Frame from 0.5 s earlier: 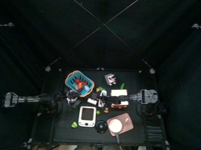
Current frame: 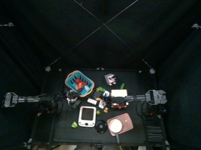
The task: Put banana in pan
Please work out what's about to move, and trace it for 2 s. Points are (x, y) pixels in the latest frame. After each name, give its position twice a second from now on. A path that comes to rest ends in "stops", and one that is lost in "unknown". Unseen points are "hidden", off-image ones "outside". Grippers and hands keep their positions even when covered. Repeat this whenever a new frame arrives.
robot's right gripper: (98, 99) (107, 114) (114, 125) (116, 127) (116, 126)

